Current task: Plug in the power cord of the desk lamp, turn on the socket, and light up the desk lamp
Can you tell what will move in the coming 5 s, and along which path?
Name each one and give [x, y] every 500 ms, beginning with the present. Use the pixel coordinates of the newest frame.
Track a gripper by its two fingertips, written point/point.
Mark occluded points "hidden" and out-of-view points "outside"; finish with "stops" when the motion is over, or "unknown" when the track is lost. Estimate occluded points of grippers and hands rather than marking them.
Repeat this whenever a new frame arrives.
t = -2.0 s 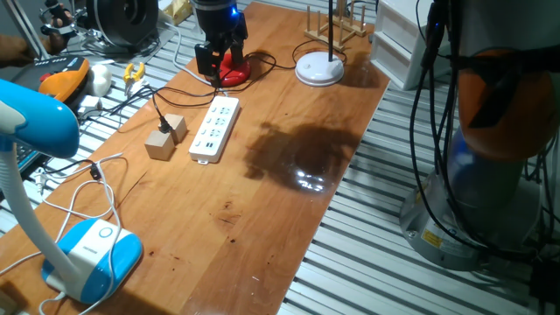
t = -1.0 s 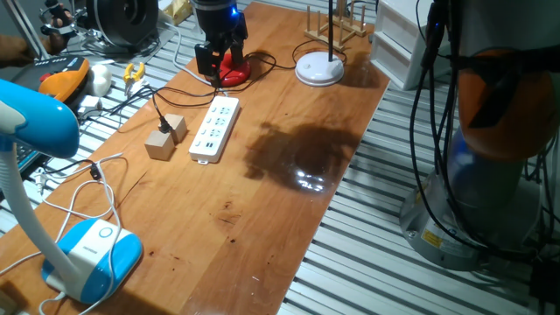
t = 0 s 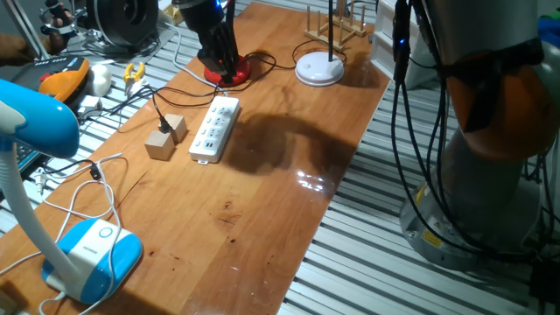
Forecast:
gripper: [228, 82]/[232, 74] [230, 78]/[230, 78] [230, 78]/[230, 78] [229, 78]/[229, 78] [228, 78]/[228, 78] [199, 90]/[202, 86] [179, 106]/[185, 99] [180, 110]/[184, 106] [178, 111]/[185, 104] [173, 115]/[180, 107] [163, 122]/[176, 110]

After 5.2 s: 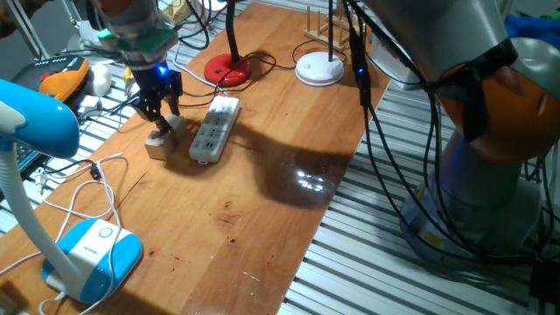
black power plug: [165, 126] [165, 126] [165, 126] [165, 126] [165, 126] [165, 126] [165, 126] [166, 117] [173, 115] [181, 117] [192, 117]
gripper: [161, 125]/[174, 113] [158, 127]/[172, 115] [156, 130]/[169, 119] [155, 131]/[169, 120] [156, 131]/[169, 120] [159, 130]/[167, 123] [161, 128]/[166, 123] [163, 121]/[168, 116] [170, 113]/[173, 108] [179, 120]/[182, 114] [192, 120]/[194, 114]

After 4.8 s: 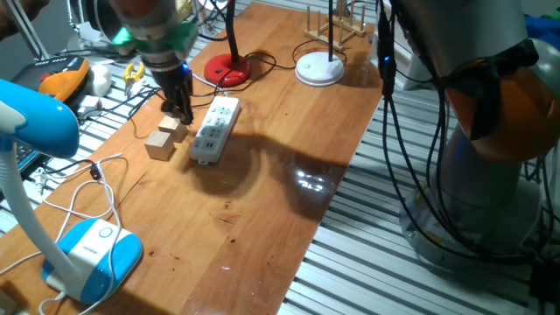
black power plug: [185, 117] [201, 117] [205, 123] [208, 125] [209, 126] [210, 127] [211, 128] [213, 130] stops
gripper: [186, 121]/[189, 115] [200, 120]/[202, 114] [203, 125]/[206, 120] [206, 127]/[209, 121] [208, 129]/[210, 123] [208, 130]/[210, 124] [209, 130]/[211, 125] [210, 131]/[212, 126] [212, 137]/[214, 131] stops

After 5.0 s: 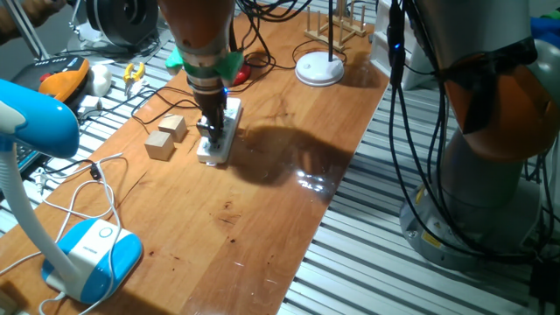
gripper: [212, 140]/[217, 129] [204, 132]/[212, 119] [194, 121]/[204, 108] [184, 116]/[187, 113] [185, 118]/[185, 118] [185, 125]/[191, 122] [187, 132]/[198, 127] [189, 133]/[200, 130] stops

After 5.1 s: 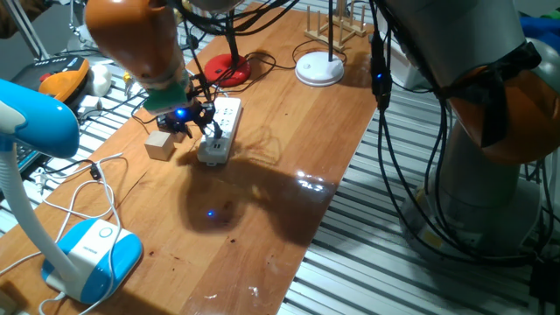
gripper: [190, 133]/[201, 130] [186, 132]/[204, 128] [185, 133]/[204, 129] [187, 135]/[205, 130] [188, 136]/[207, 131] [187, 137]/[206, 133] [187, 136]/[206, 131] [185, 132]/[203, 128] [186, 133]/[205, 129] [186, 135]/[204, 130] [177, 124]/[196, 119]

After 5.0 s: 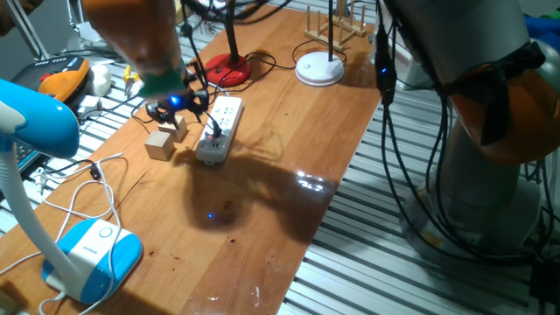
gripper: [177, 124]/[196, 119] [174, 109]/[193, 102] [185, 101]/[189, 99] [179, 106]/[179, 106] [173, 115]/[173, 115] [173, 114]/[173, 114] [170, 100]/[170, 100] [173, 92]/[173, 92] [187, 83]/[187, 83] [198, 73]/[198, 73] [198, 72]/[198, 72]

